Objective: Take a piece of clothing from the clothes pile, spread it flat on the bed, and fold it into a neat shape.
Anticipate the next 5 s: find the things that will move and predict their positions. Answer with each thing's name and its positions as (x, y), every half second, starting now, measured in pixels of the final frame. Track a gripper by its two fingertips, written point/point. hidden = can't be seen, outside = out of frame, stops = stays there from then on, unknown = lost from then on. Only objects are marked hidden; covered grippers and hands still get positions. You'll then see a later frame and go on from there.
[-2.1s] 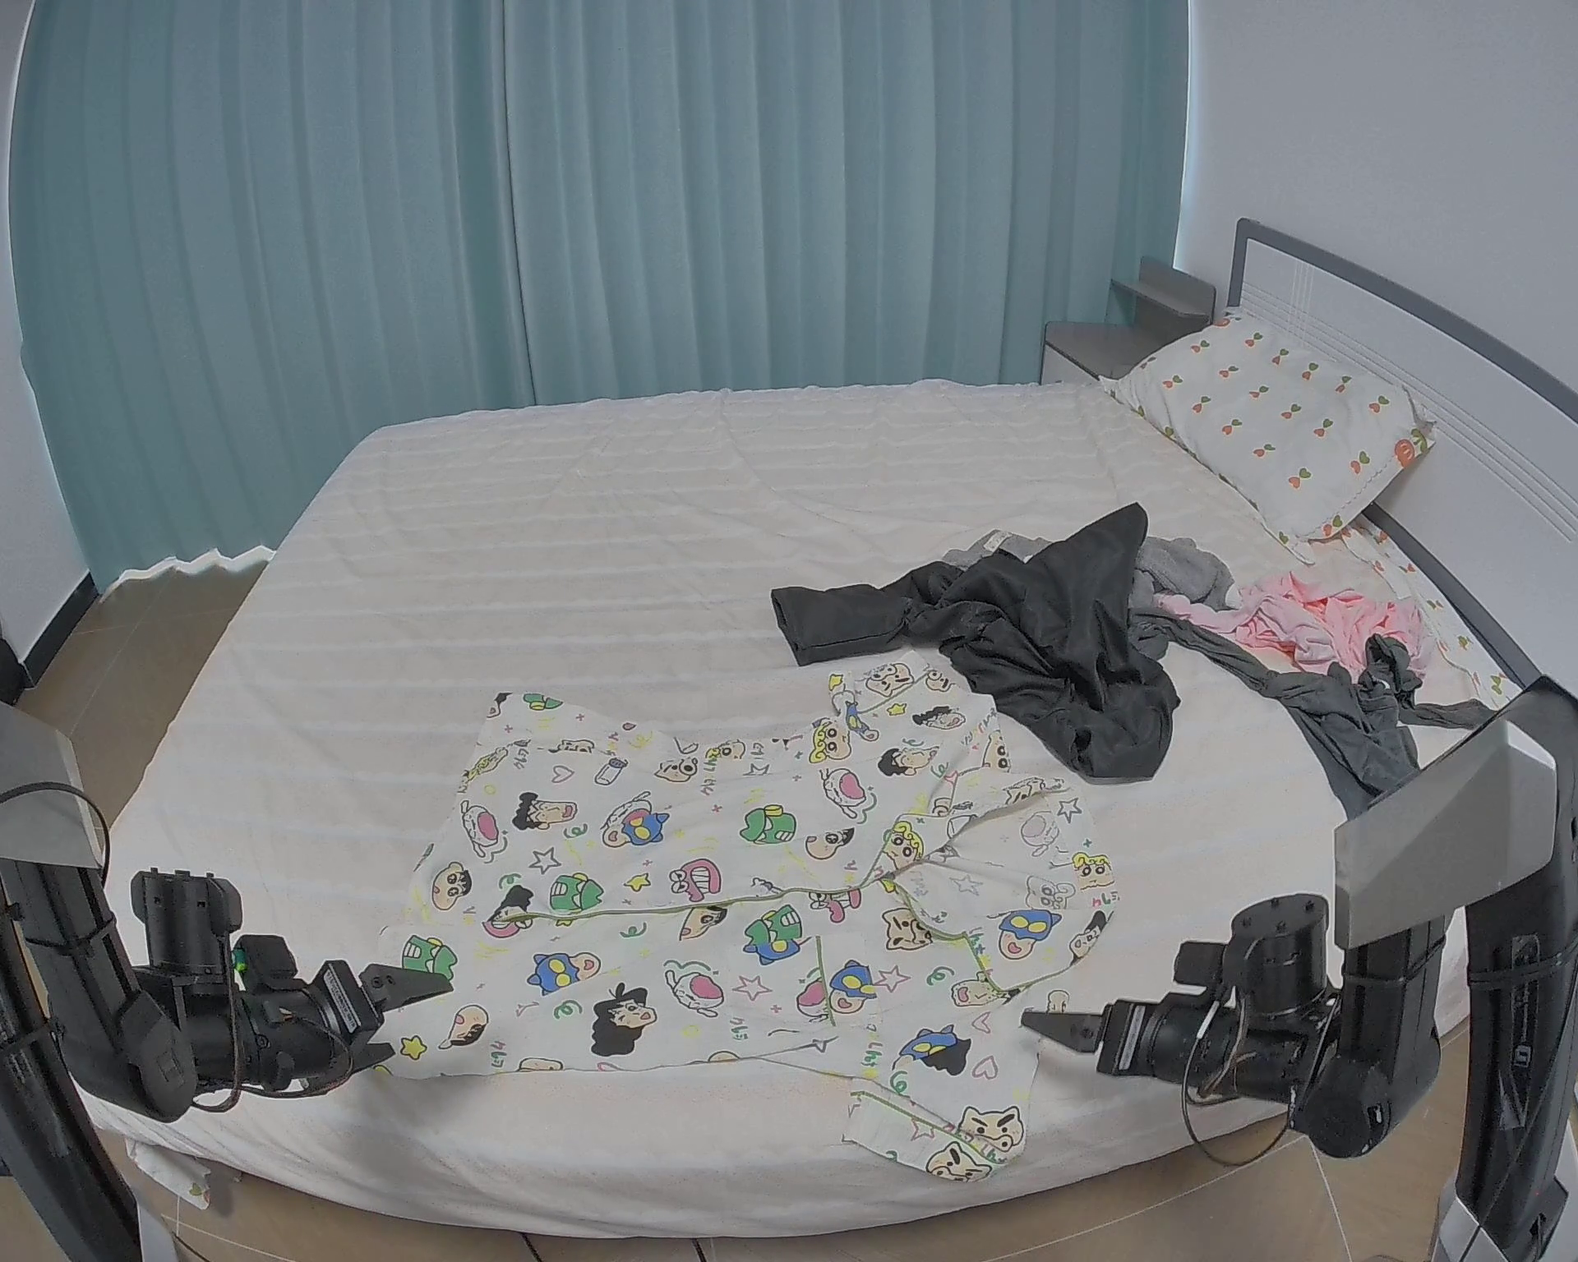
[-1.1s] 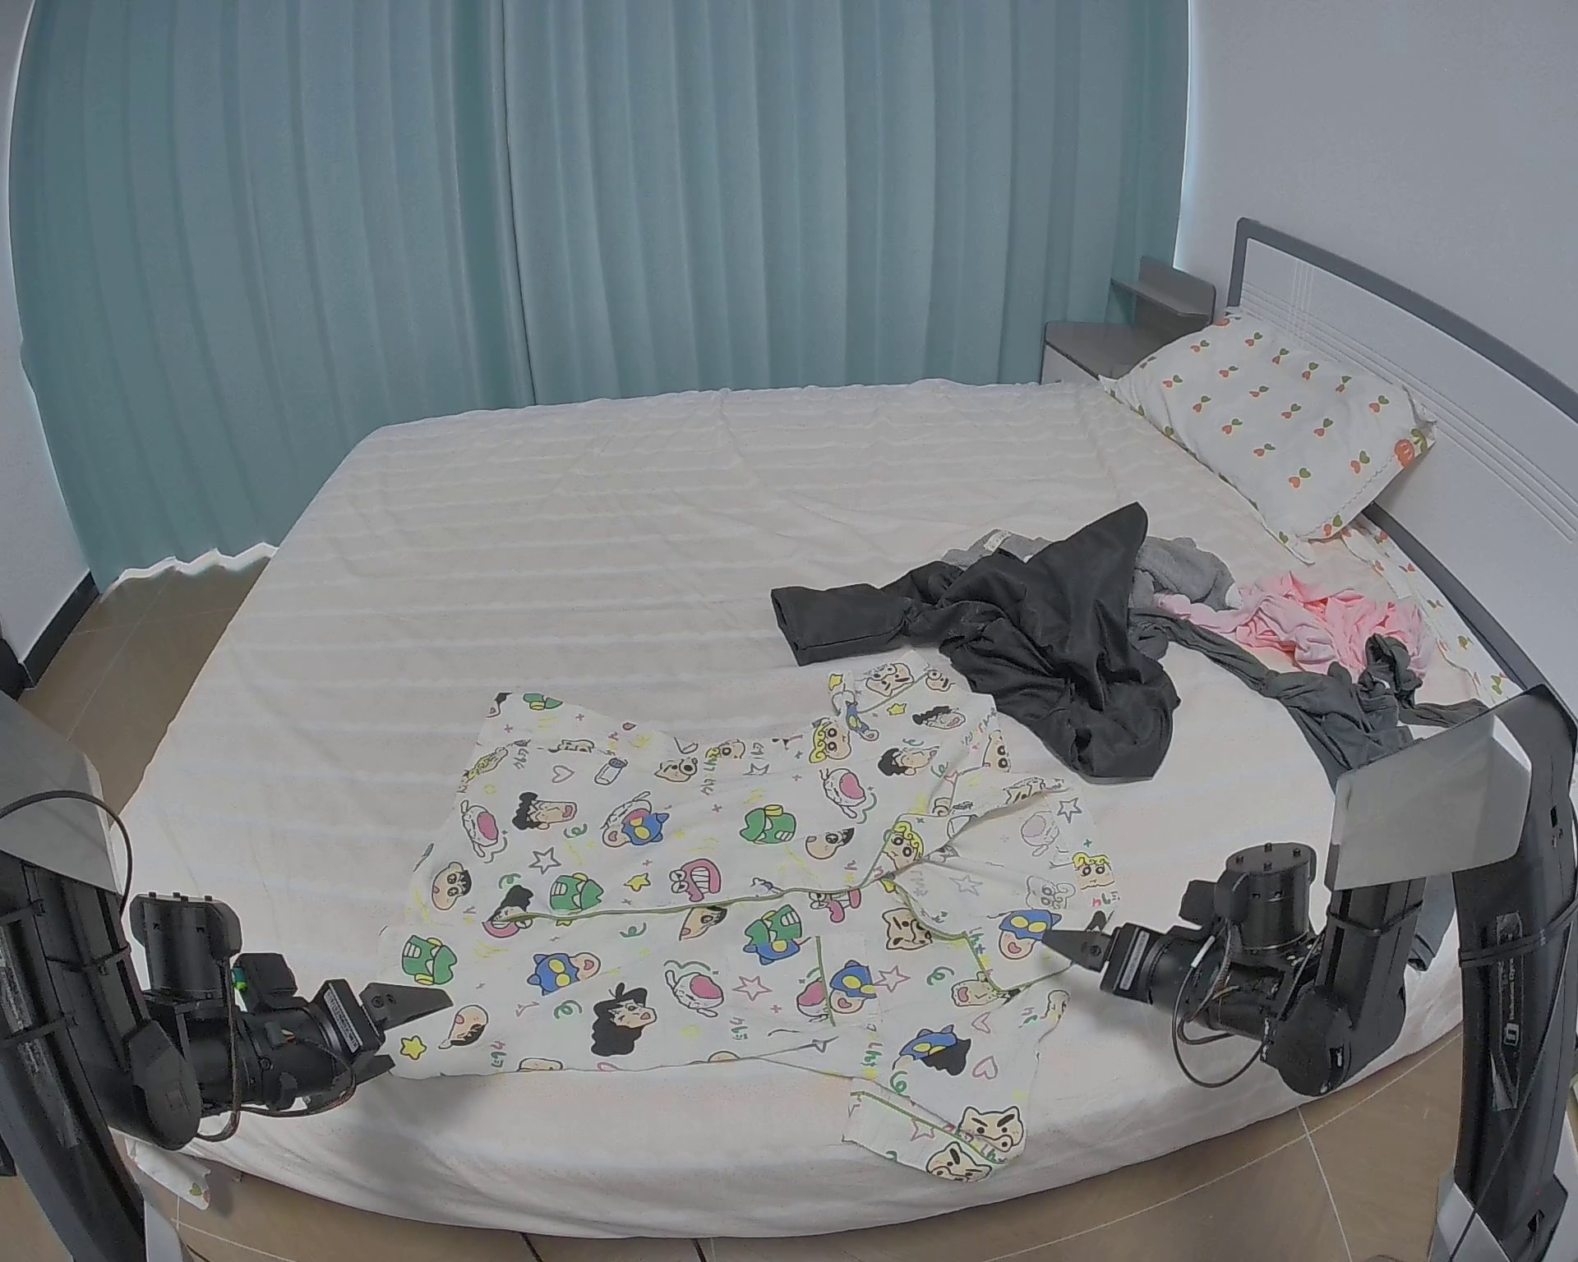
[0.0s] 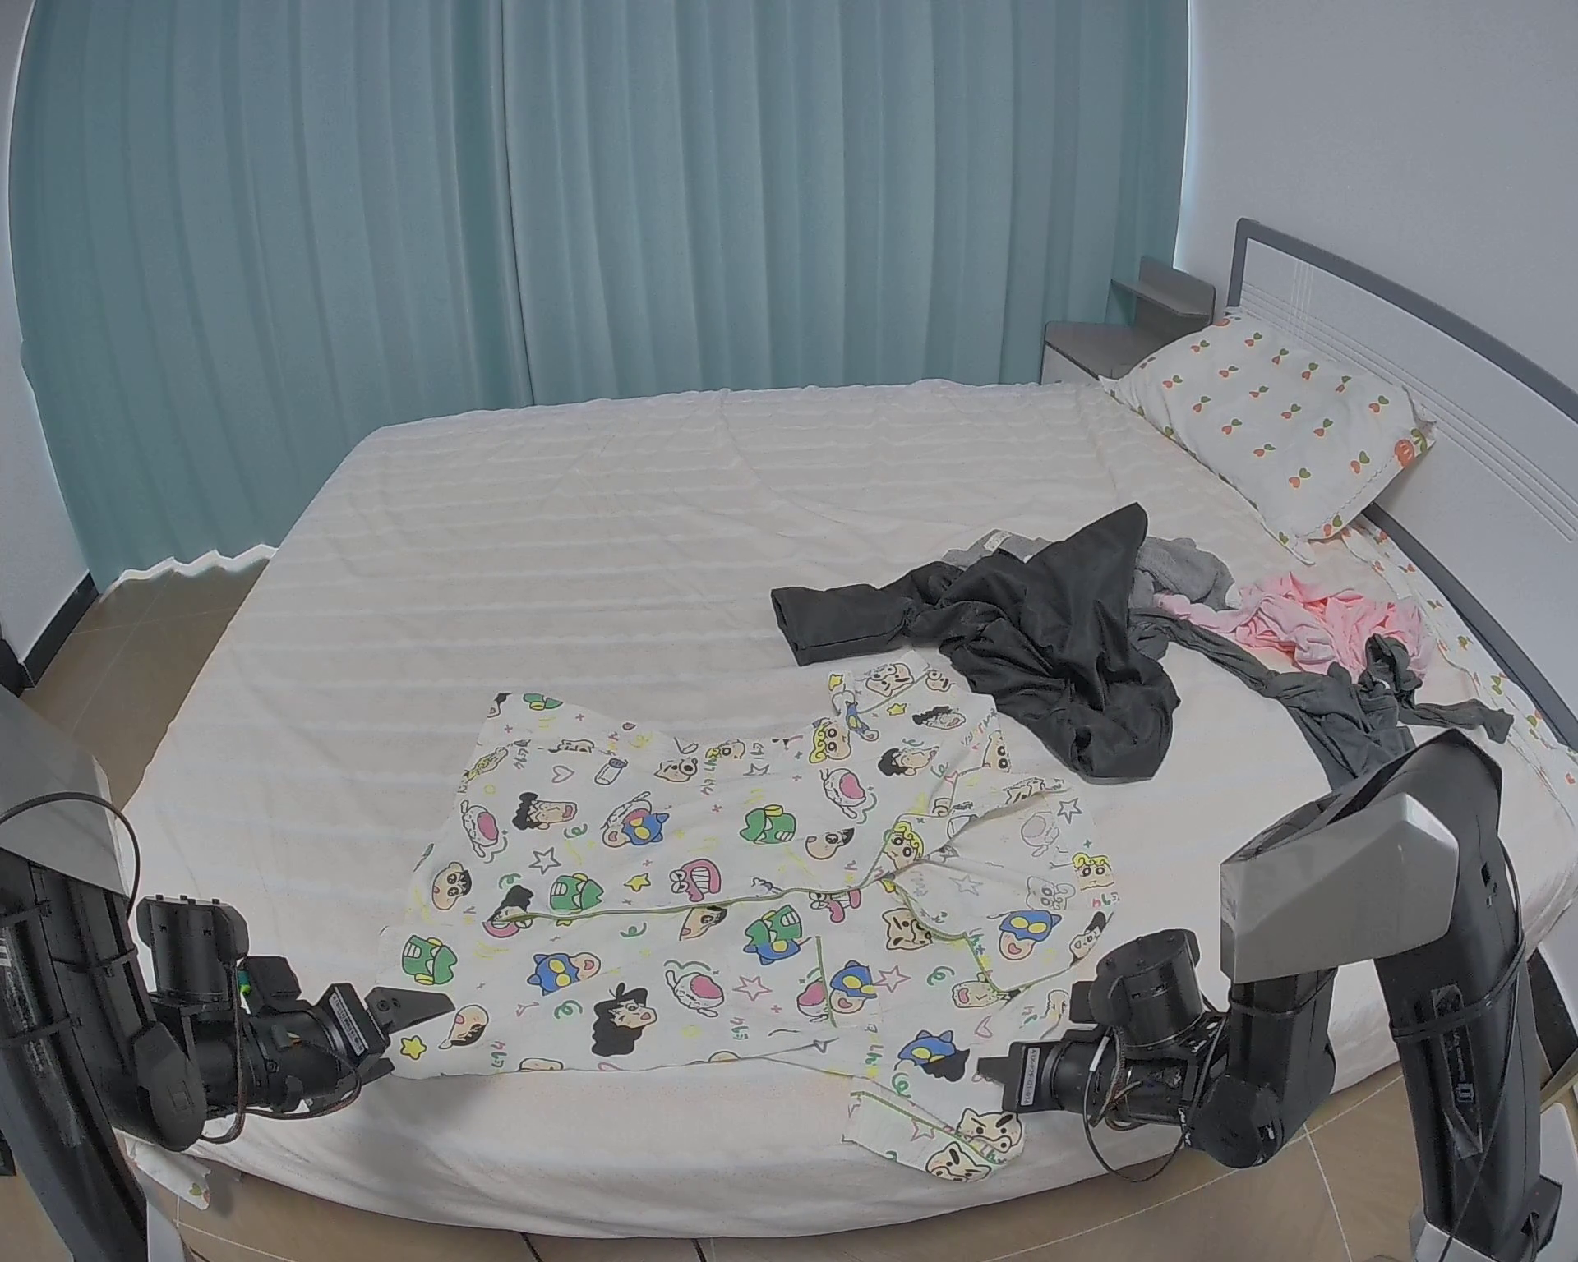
white cartoon-print pajama shirt: (762, 900) (764, 902) (764, 902) (763, 922) (758, 973) (757, 988) (800, 995) (848, 1017) (861, 1032) stops
robot's left gripper: (391, 1065)/(448, 1007) (391, 1066)/(448, 1007) (391, 1065)/(448, 1006) (390, 1062)/(447, 1003) (390, 1062)/(447, 1002) (389, 1053)/(445, 993) (389, 1053)/(445, 994) (388, 1054)/(445, 995) (383, 1024)/(440, 968) (417, 880)/(490, 838) (519, 851)/(602, 831)
robot's right gripper: (991, 1063)/(1004, 1062) (1018, 1082)/(1023, 1082) (995, 1094)/(1049, 1083) (1036, 1010)/(1121, 1011) (1049, 982)/(1133, 985) (1048, 985)/(1133, 988) (1047, 988)/(1131, 990) (1045, 991)/(1130, 993) (1042, 988)/(1127, 989) (1041, 977)/(1126, 979) (1026, 1002)/(1113, 1000)

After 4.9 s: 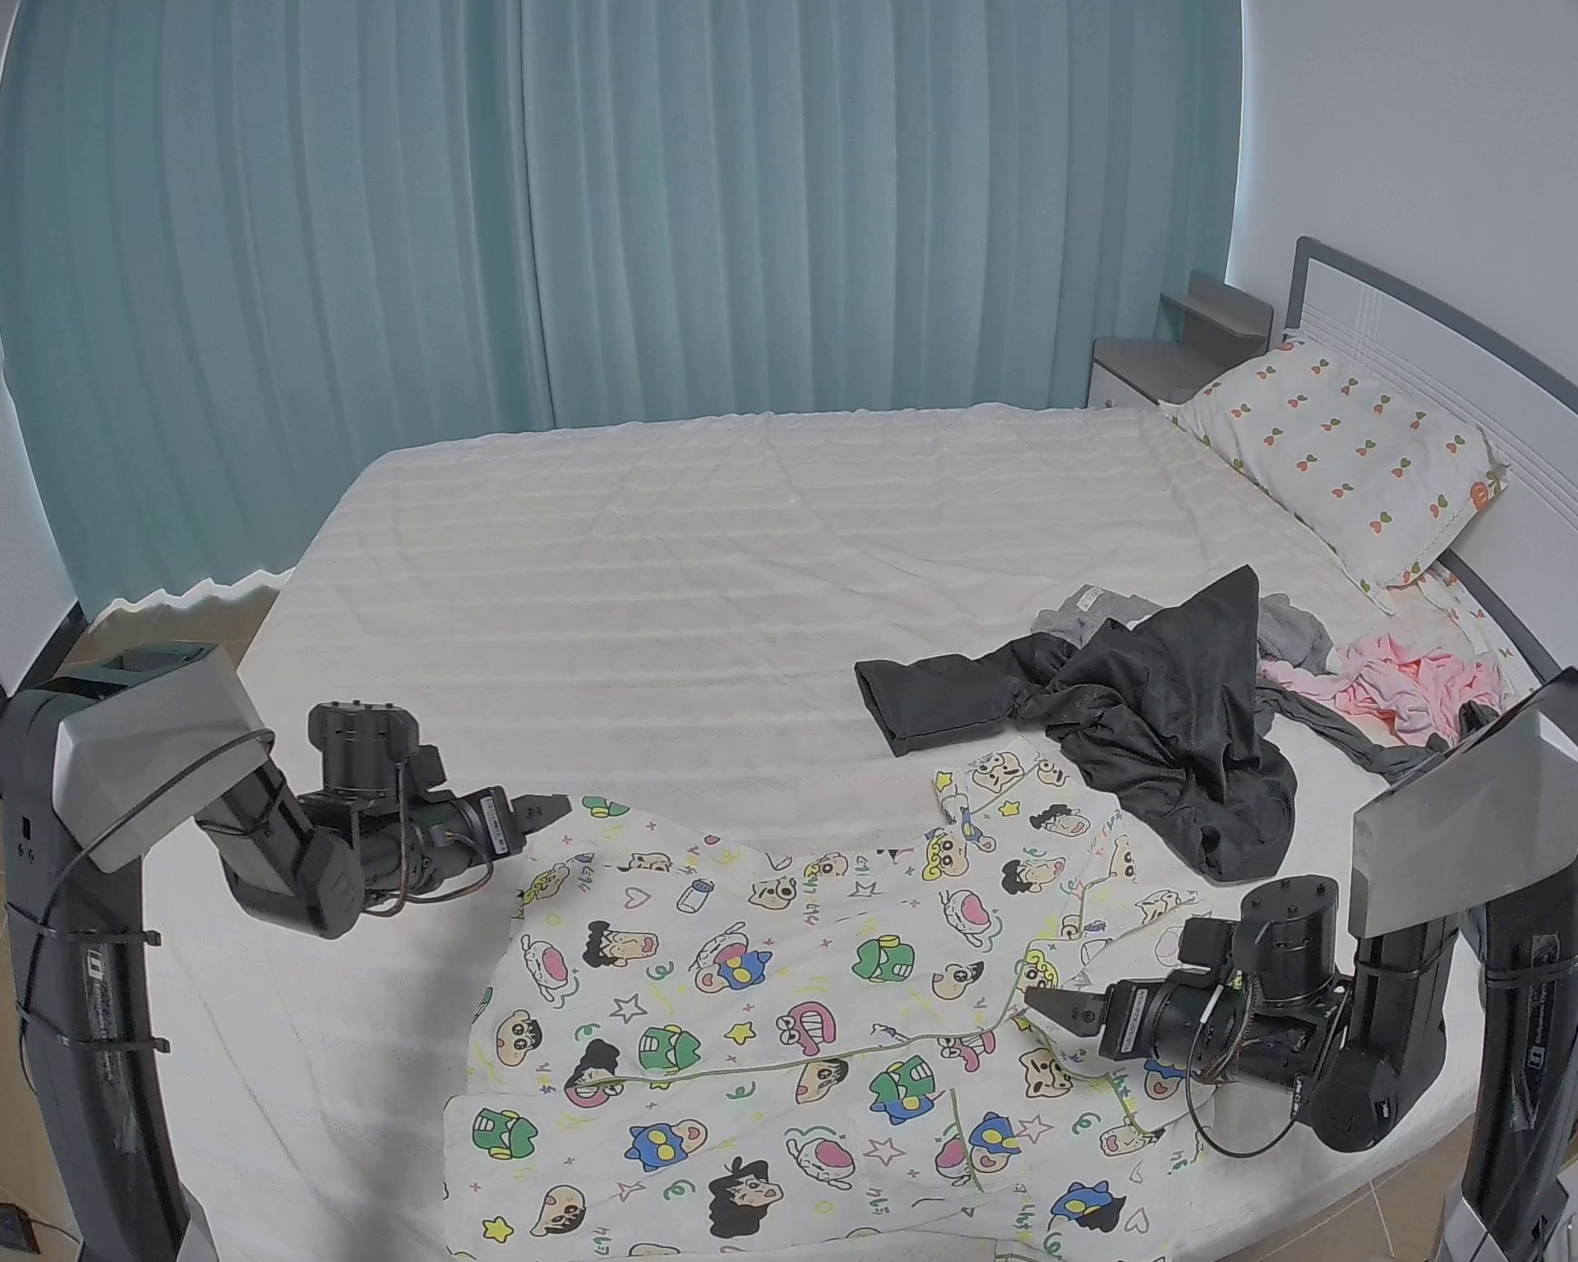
robot's left gripper: (492, 840)/(576, 815) (529, 855)/(614, 843) (530, 858)/(614, 847) (528, 860)/(611, 849) (563, 861)/(568, 860) (541, 826)/(545, 825) (527, 781)/(530, 779) (509, 740)/(513, 738) (519, 793)/(522, 791) (491, 836)/(494, 834) (482, 869)/(485, 866)
robot's right gripper: (1030, 993)/(1116, 992) (1019, 1015)/(1107, 1011) (1015, 1024)/(1103, 1018) (1011, 1031)/(1099, 1025) (1011, 1032)/(1099, 1025) (1011, 1031)/(1099, 1024) (1010, 1032)/(1099, 1026) (1010, 1032)/(1099, 1026) (1060, 931)/(1145, 941) (1134, 805)/(1207, 837) (1100, 796)/(1169, 828)

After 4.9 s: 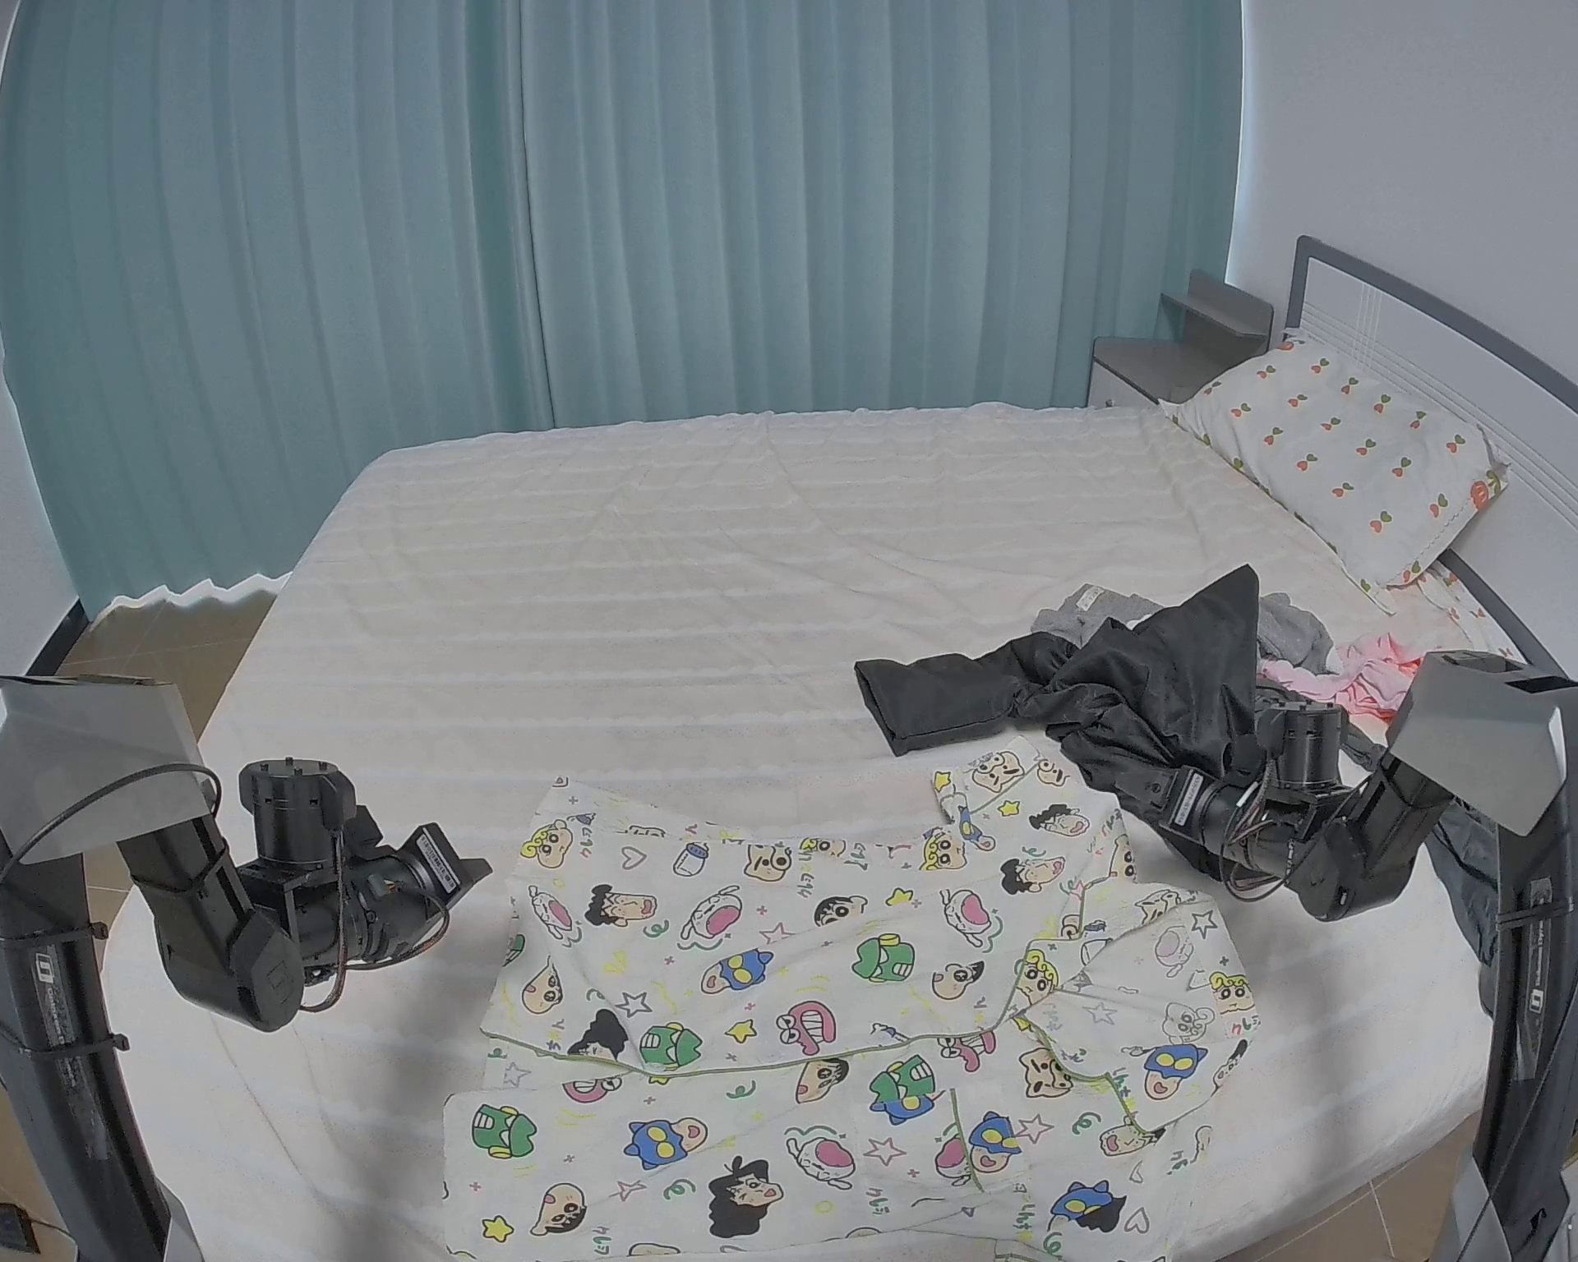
white cartoon-print pajama shirt: (858, 1030) (858, 1030) (858, 1030) (859, 1026) (860, 1021) (860, 1020) (860, 998) (858, 938) (854, 867) (853, 847) (853, 845)
robot's left gripper: (482, 871)/(485, 868) (492, 880)/(494, 877) (491, 880)/(494, 877) (479, 867)/(482, 865) (482, 881)/(485, 878) (485, 928)/(488, 925) (470, 976)/(473, 973) (464, 1036)/(467, 1034) (470, 1069)/(474, 1067) (437, 1053)/(514, 1012) (471, 1002)/(558, 990)
robot's right gripper: (1112, 788)/(1181, 821) (1049, 823)/(1120, 851) (1101, 816)/(1105, 818) (1124, 781)/(1127, 783) (1116, 754)/(1142, 770) (1126, 784)/(1193, 823) (1175, 874)/(1245, 915) (1170, 952)/(1238, 978) (1151, 982)/(1221, 1004) stops

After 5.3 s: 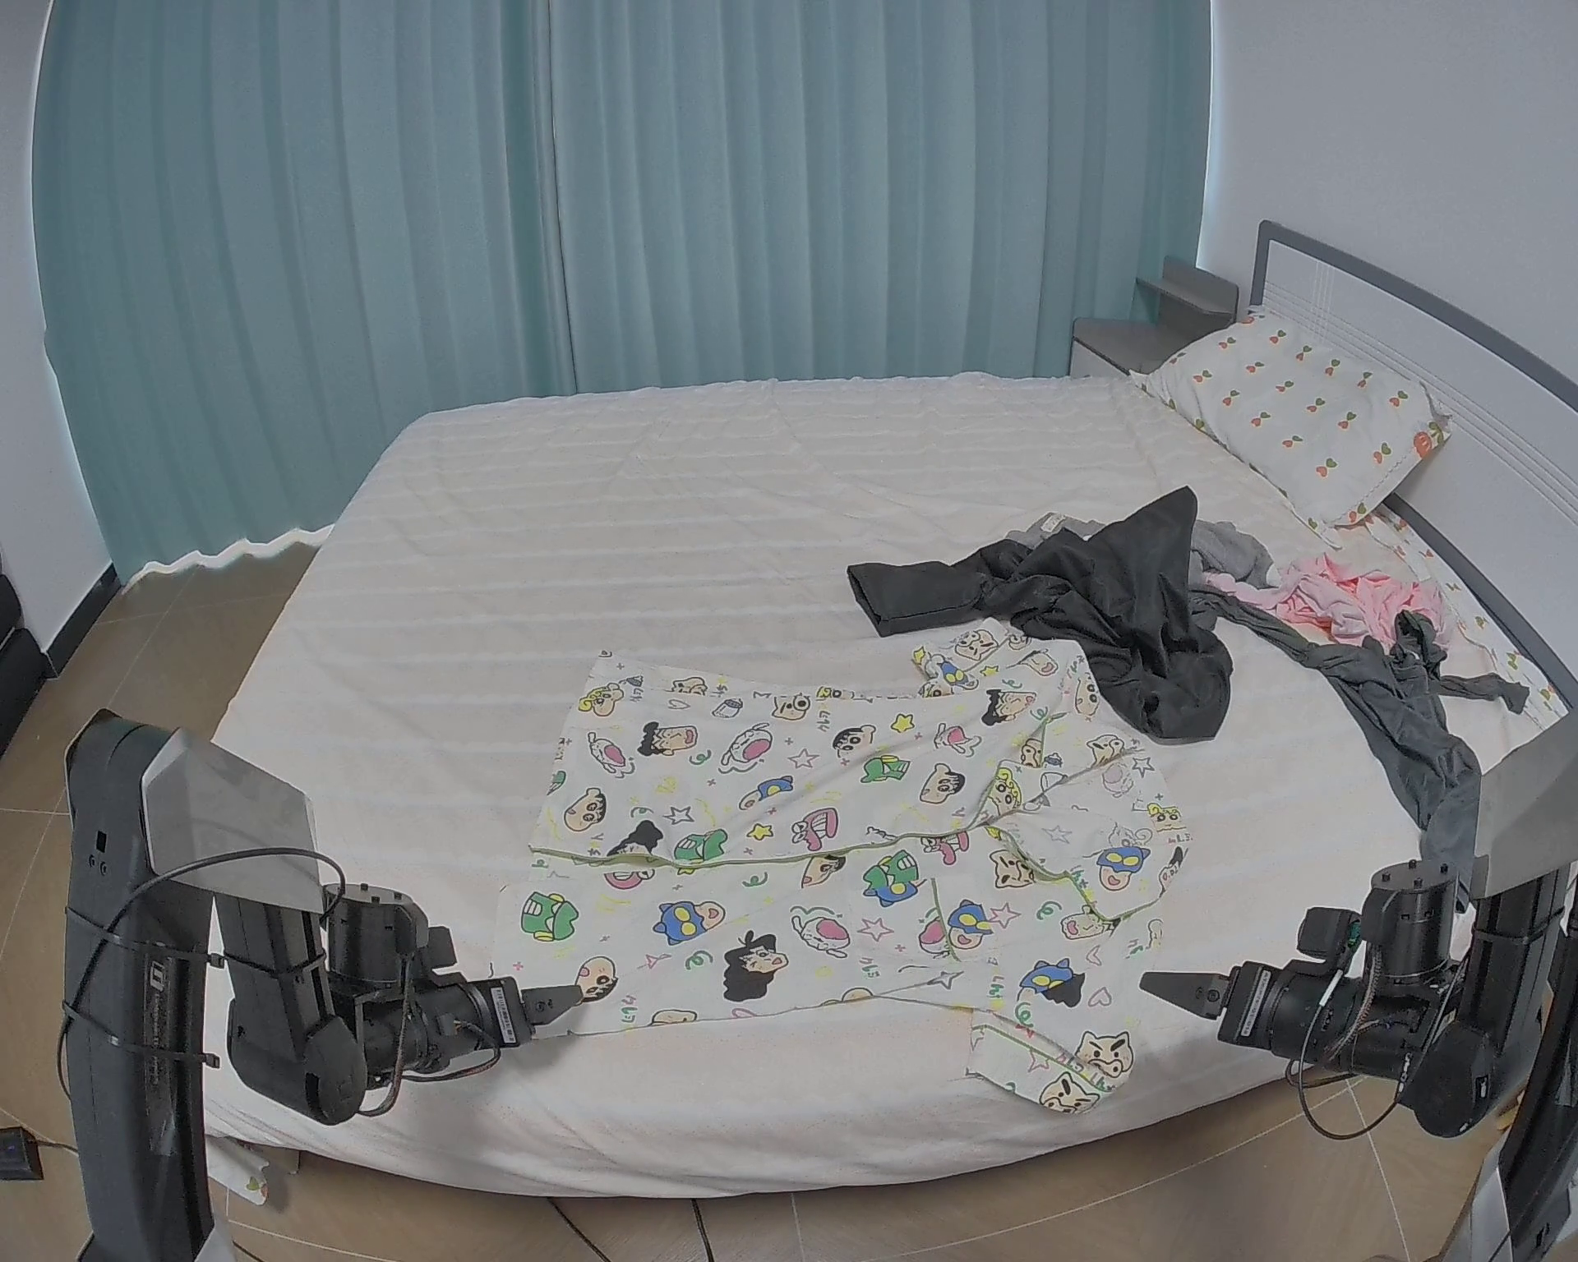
robot's left gripper: (490, 1000)/(578, 991) (515, 993)/(594, 987) (544, 993)/(547, 992) (528, 942)/(531, 940) (519, 948)/(522, 946) stops
robot's right gripper: (1147, 978)/(1217, 996) (1147, 980)/(1217, 998) (1122, 1012)/(1195, 1025) (1074, 1042)/(1158, 1044) (1061, 1037)/(1149, 1032) (1089, 1019)/(1174, 999) (1079, 1051)/(1159, 1025) (1053, 1069)/(1125, 1042) (1057, 1032)/(1105, 1018) (1096, 997)/(1099, 996) (1110, 1032)/(1112, 1031)

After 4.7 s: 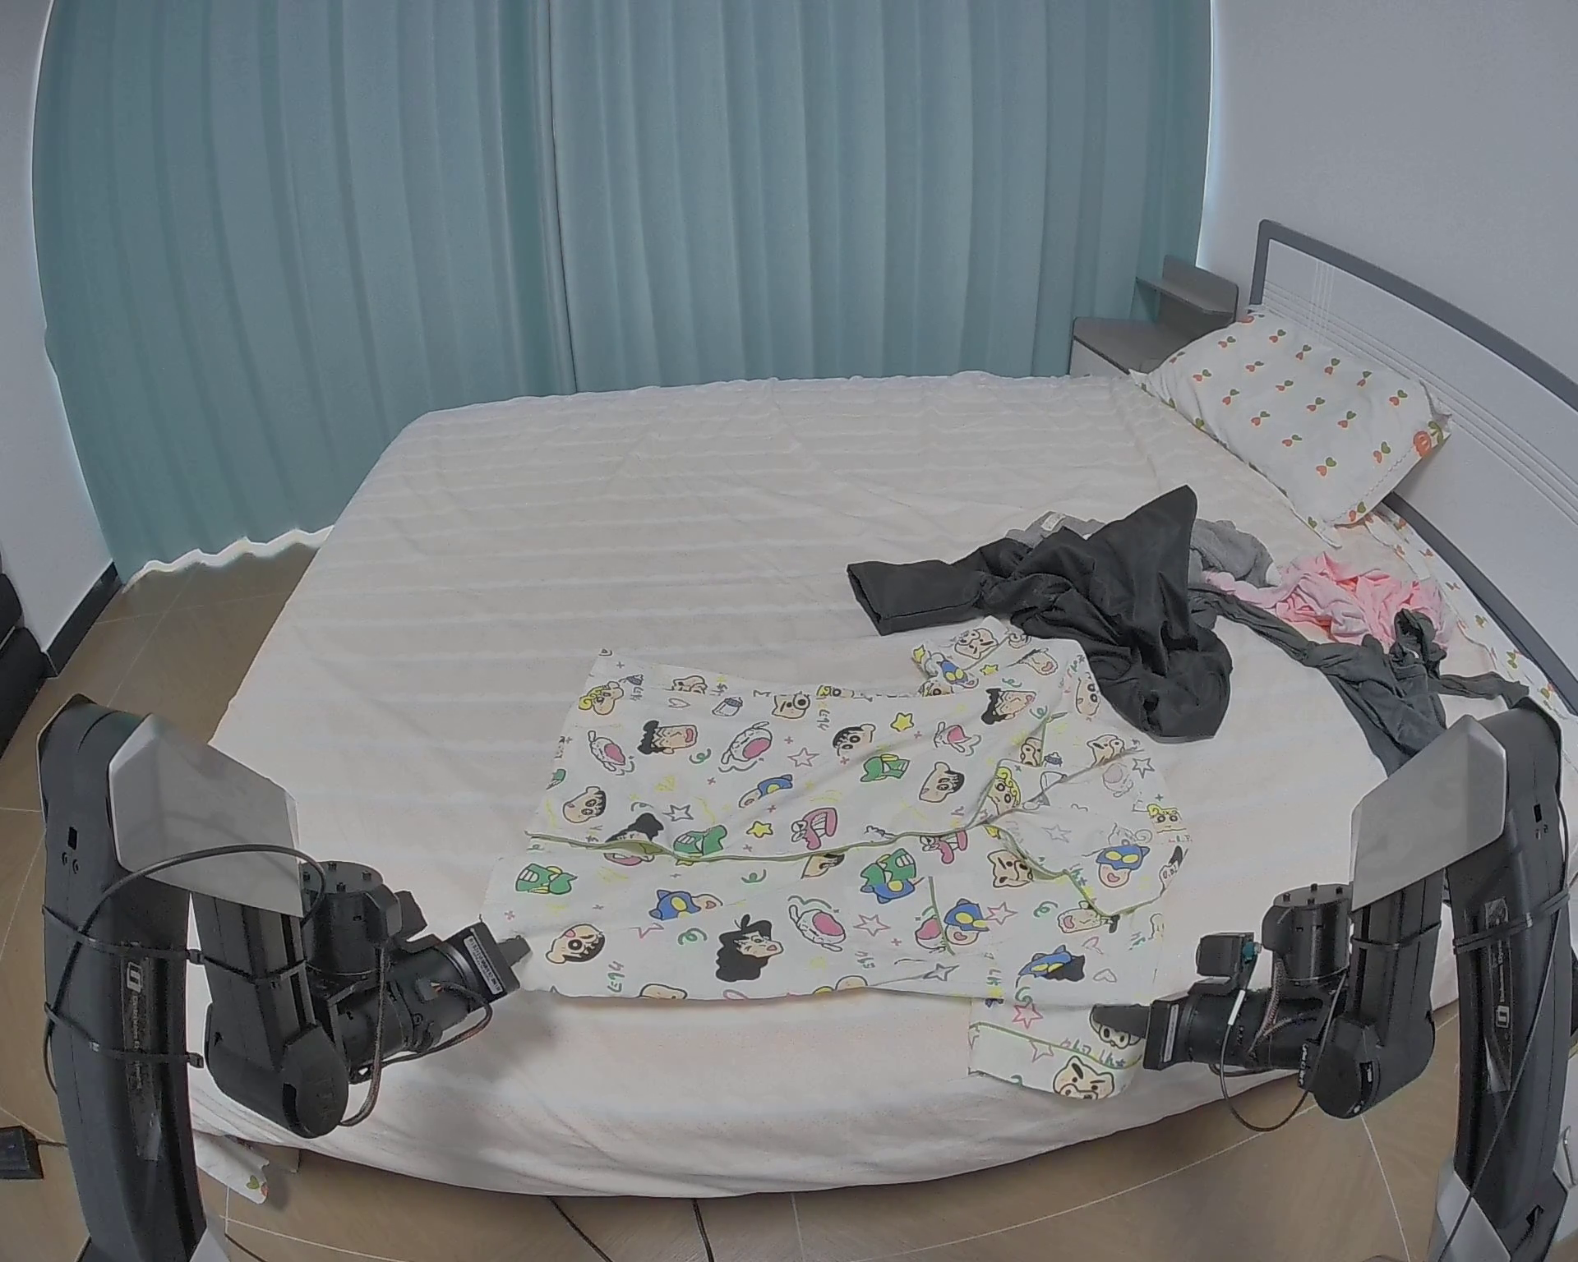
white cartoon-print pajama shirt: (853, 840) (856, 850) (860, 870) (860, 884) (857, 893) (861, 889) (865, 876) (865, 852) (865, 833) stops
robot's left gripper: (517, 948)/(520, 946) (511, 958)/(514, 956) (507, 994)/(510, 993) (501, 1026)/(504, 1025) (500, 1058)/(504, 1058) (505, 1049)/(508, 1049) (525, 997)/(529, 996) (544, 865)/(547, 863) (558, 828)/(561, 826) (536, 851)/(601, 792) (496, 854)/(555, 774)
robot's right gripper: (1099, 1022)/(1101, 1021) (1117, 1035)/(1118, 1035) (1131, 1053)/(1132, 1052) (1134, 1085)/(1135, 1084) (1134, 1089)/(1135, 1088) (1140, 1084)/(1142, 1083) (1155, 1026)/(1157, 1026) (1154, 928)/(1156, 928) (1128, 892)/(1130, 892) (1097, 854)/(1140, 863) (1146, 839)/(1201, 870)

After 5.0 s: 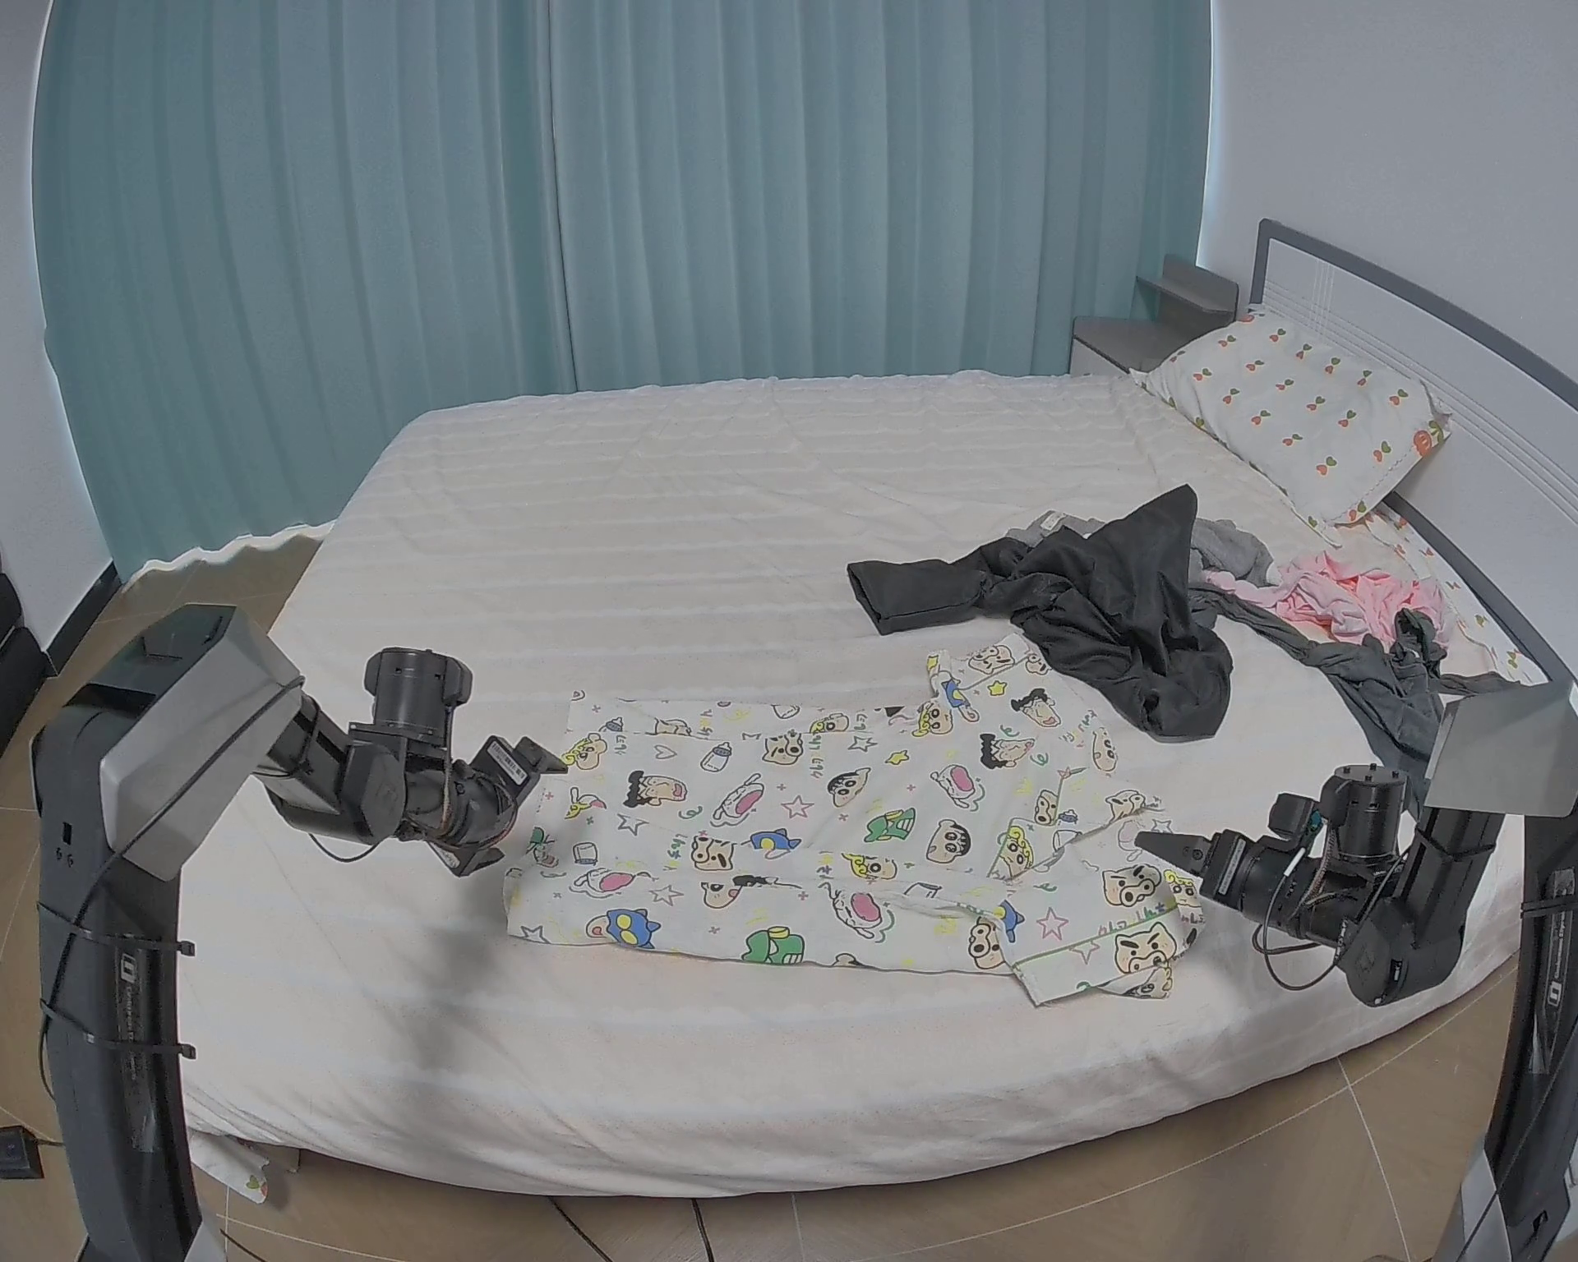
robot's left gripper: (496, 854)/(555, 774) (461, 884)/(499, 789) (449, 897)/(479, 800) (456, 913)/(488, 819) (456, 916)/(488, 823) (457, 922)/(493, 832) stops
robot's right gripper: (1146, 839)/(1201, 870) (1138, 861)/(1193, 921) (1074, 931)/(1134, 1004) (1055, 899)/(1116, 969) (1080, 933)/(1101, 958) (1080, 926)/(1083, 929) (1069, 831)/(1072, 834) (1087, 752)/(1090, 755) (1079, 765)/(1082, 768) (1073, 875)/(1077, 878) (1058, 928)/(1073, 939)

